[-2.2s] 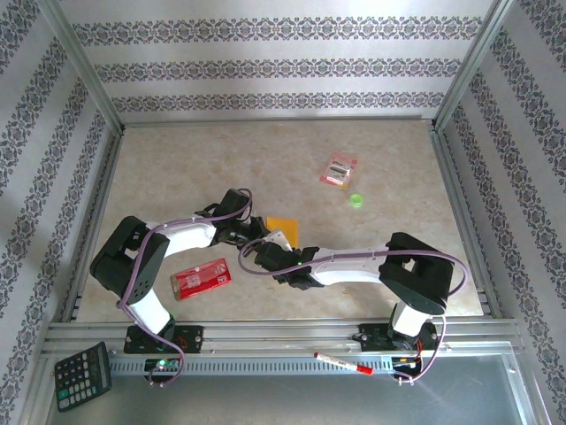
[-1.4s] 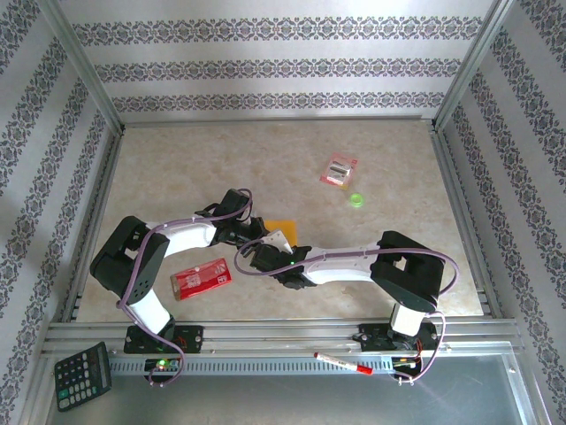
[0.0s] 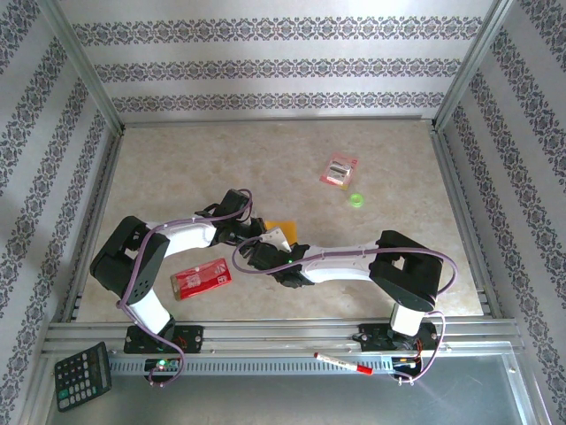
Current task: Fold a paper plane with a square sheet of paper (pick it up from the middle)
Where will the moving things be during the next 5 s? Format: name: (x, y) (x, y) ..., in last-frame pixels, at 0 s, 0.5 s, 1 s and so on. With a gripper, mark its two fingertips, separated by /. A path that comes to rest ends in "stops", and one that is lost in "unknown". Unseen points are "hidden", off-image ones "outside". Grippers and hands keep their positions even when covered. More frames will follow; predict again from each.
robot's left gripper: (274, 246)/(274, 246) (267, 244)/(272, 240) (261, 245)/(265, 241) (269, 253)/(272, 251) (274, 251)/(276, 250) (274, 253)/(276, 252) (276, 244)/(280, 242) (284, 250)/(284, 250) stops
robot's right gripper: (286, 255)/(287, 255) (290, 252)/(290, 252) (288, 256)/(288, 256) (292, 256)/(292, 256) (296, 257)/(296, 257) stops

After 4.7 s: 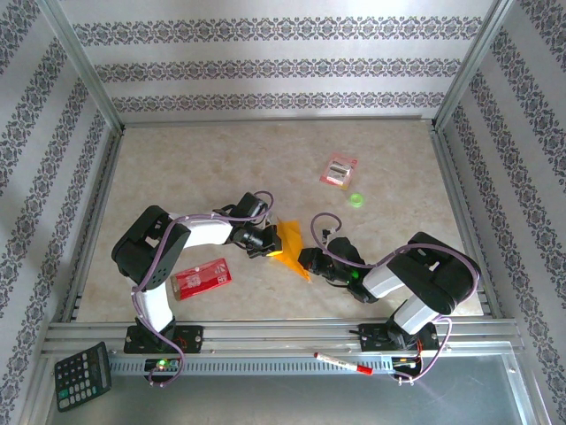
robot's left gripper: (281, 251)/(281, 251) (280, 252)/(280, 252) (283, 239)/(285, 239) (290, 236)/(290, 236) stops

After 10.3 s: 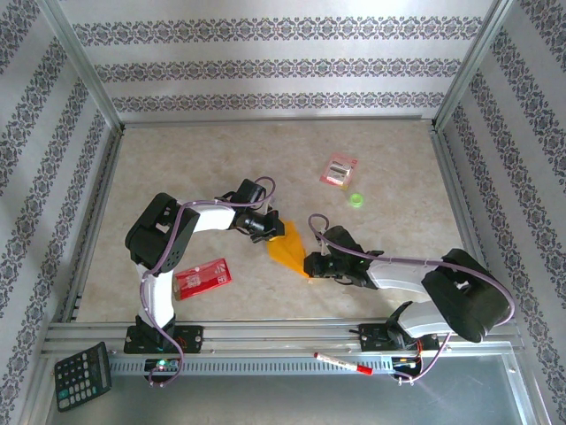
robot's right gripper: (305, 266)/(305, 266) (301, 263)/(302, 263) (298, 265)/(299, 265) (300, 267)/(301, 267) (301, 267)/(302, 267) (302, 267)/(303, 267) (307, 271)/(307, 271) (310, 275)/(310, 275) (315, 274)/(315, 274) (303, 274)/(303, 274) (306, 270)/(306, 270)

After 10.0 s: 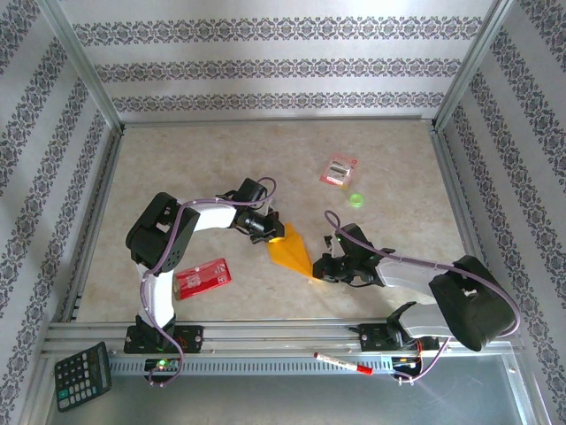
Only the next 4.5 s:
robot's left gripper: (284, 238)/(284, 238) (284, 238)/(284, 237) (284, 237)/(284, 237) (284, 237)/(284, 237) (284, 237)/(284, 237) (284, 237)/(284, 237) (284, 235)/(287, 233) (291, 231)/(291, 231) (306, 261)/(307, 261) (306, 263)/(306, 263)
robot's right gripper: (313, 275)/(313, 275) (319, 281)/(319, 281) (307, 269)/(307, 269) (306, 265)/(306, 265) (306, 266)/(306, 266) stops

